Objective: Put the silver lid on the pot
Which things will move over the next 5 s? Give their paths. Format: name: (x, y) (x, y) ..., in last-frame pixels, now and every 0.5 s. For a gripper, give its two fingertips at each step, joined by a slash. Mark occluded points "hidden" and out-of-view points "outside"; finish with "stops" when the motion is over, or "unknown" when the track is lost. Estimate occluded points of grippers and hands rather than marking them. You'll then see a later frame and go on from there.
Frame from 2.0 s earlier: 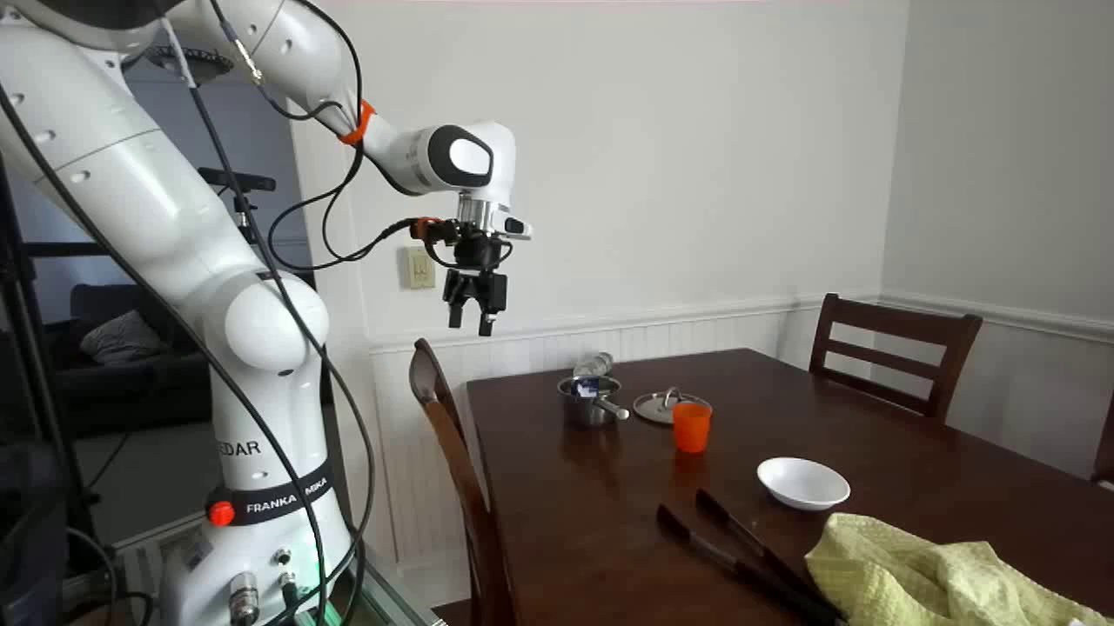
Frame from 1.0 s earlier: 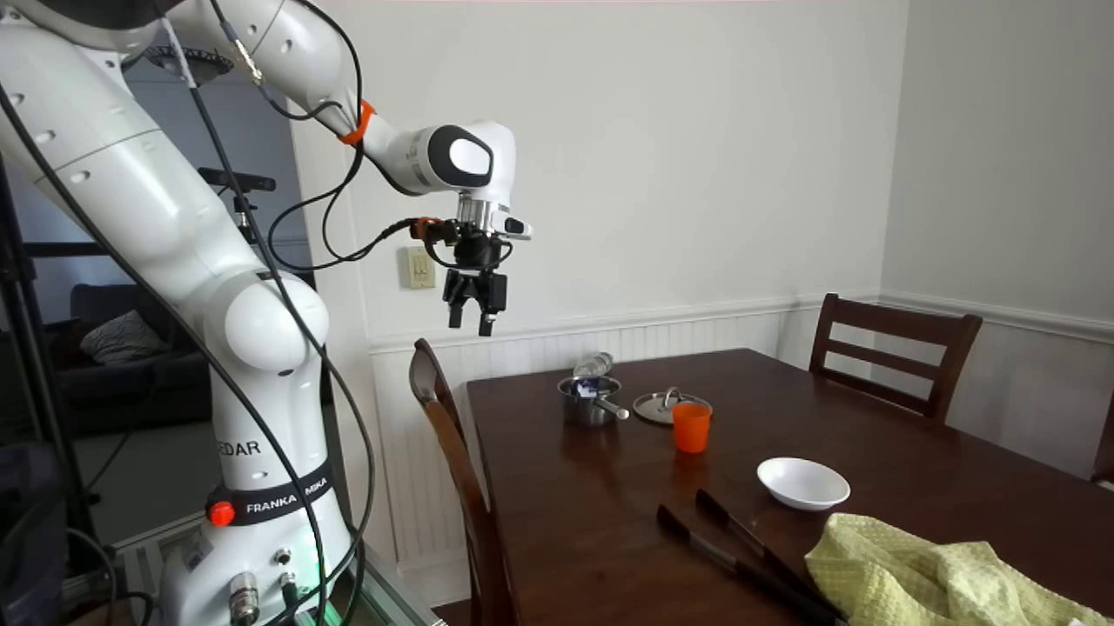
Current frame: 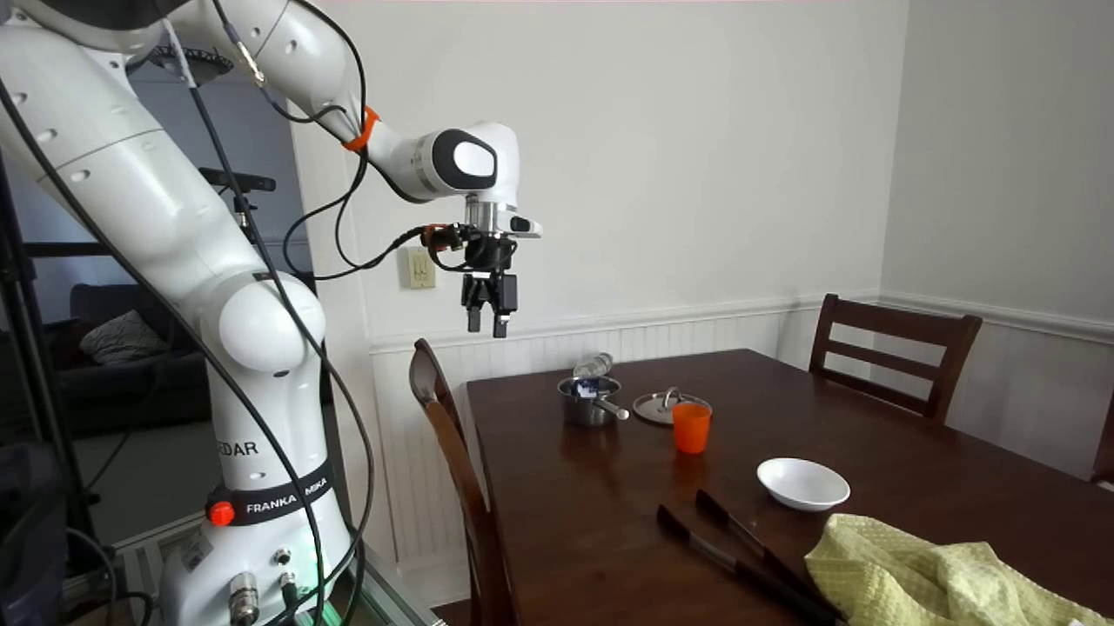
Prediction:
gripper: (500, 337)/(476, 332) (559, 360)/(545, 353) (559, 361)/(545, 354) (560, 361)/(546, 354) (609, 334)/(585, 324) (632, 338)/(603, 325) (647, 339)/(618, 326) (676, 371)/(646, 359) (675, 387)/(645, 377) (679, 397)/(653, 388) (673, 394)/(663, 390)

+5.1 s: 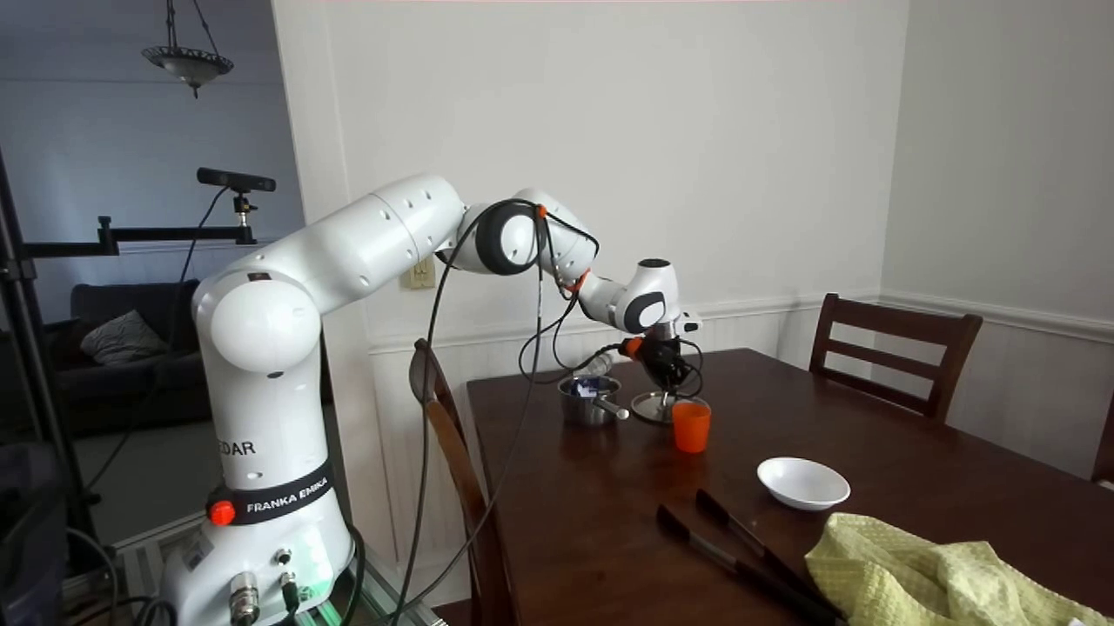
silver lid: (670, 407) (665, 371) (657, 338) (634, 330) (601, 343) (579, 356) (581, 355) (590, 357) (585, 359) (588, 368) (587, 377)
gripper: (673, 393)/(665, 391) (673, 377)/(668, 376) (662, 324)/(657, 323) (634, 313)/(629, 312) (607, 326)/(601, 325) (574, 347)/(568, 346) (575, 343)/(569, 343) (592, 340)/(586, 339) (588, 346)/(582, 345) (591, 353)/(586, 353) (591, 360)/(581, 359)

